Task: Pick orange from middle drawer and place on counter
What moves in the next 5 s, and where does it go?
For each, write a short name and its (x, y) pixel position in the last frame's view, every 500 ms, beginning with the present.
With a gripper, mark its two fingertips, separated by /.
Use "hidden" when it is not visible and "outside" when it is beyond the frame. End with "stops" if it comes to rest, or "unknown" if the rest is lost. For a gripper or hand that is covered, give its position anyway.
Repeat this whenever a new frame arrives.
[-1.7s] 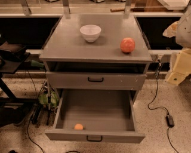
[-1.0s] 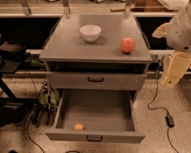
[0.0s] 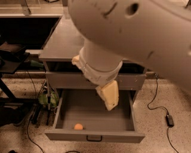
robot gripper: (73, 62)/(110, 110) (71, 61)/(109, 110) (62, 68)/(99, 109) (49, 80)/(84, 109) (36, 92)/(70, 109) (35, 94)/(69, 109) (44, 98)/(75, 113) (57, 105)/(85, 118) (62, 111)/(89, 121) (65, 115)/(91, 122) (66, 120)/(92, 127)

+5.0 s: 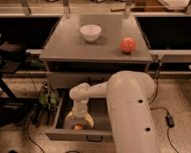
orange: (79, 128) (79, 128) (78, 128) (78, 128) (77, 127) (80, 123) (84, 112) (89, 95) (92, 68) (97, 50) (100, 39)
robot gripper: (66, 120)/(92, 127) (66, 123)/(92, 129) (67, 124)/(91, 129) (69, 125)/(88, 129) (72, 125)/(83, 128) (76, 120)/(85, 125) (81, 110)/(90, 116) (85, 92)/(96, 100) (88, 64)/(100, 75) (93, 46)/(105, 56) (96, 35)/(107, 44)

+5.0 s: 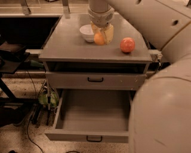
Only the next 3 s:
orange: (100, 39) (101, 38) (101, 37) (101, 48) (101, 50) (105, 50) (116, 50)
robot gripper: (96, 35)/(107, 44) (97, 34)/(107, 43) (98, 33)/(106, 43) (99, 45)/(106, 54) (98, 47)/(105, 57) (96, 45)/(106, 58) (90, 38)/(110, 63)

